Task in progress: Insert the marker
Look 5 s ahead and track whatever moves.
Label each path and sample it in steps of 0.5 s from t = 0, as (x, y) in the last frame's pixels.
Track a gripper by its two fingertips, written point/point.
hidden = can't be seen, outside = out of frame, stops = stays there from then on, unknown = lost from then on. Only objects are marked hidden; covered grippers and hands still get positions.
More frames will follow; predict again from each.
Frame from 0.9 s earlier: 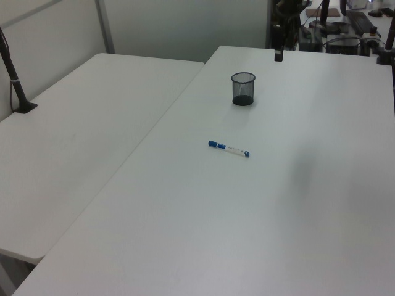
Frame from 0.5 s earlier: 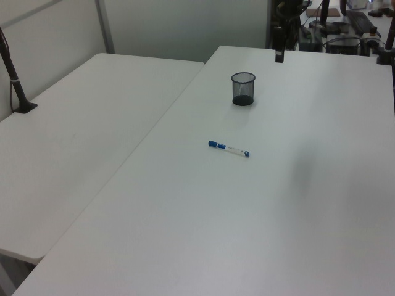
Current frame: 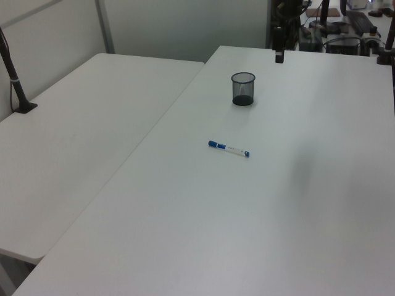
blue and white marker: (229, 149) (229, 149) (229, 149) (229, 149) (229, 149) (229, 147) (227, 141) (226, 144) (226, 144) (225, 140) (228, 83)
gripper: (289, 49)/(280, 62) (263, 69)/(254, 82) (236, 110)/(224, 124) (225, 132)/(215, 143) (220, 141)/(214, 148) (217, 142)/(214, 145) (215, 133)/(211, 137) (215, 132)/(211, 137) (218, 135)/(211, 143) (213, 135)/(211, 138) (219, 75)/(216, 76)

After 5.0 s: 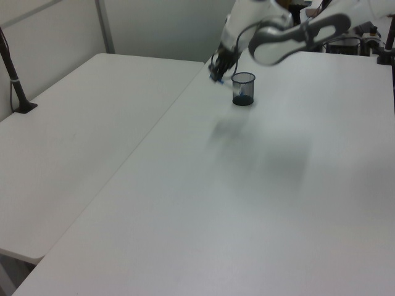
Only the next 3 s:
blue and white marker: (227, 85) (233, 55) (234, 64) (238, 68) (242, 83) stops
gripper: (217, 79)/(214, 81) (226, 45)/(223, 47) (227, 56)/(224, 57) (230, 58)/(227, 59) (234, 53)/(220, 59) (233, 62)/(217, 73) (267, 47)/(257, 60)

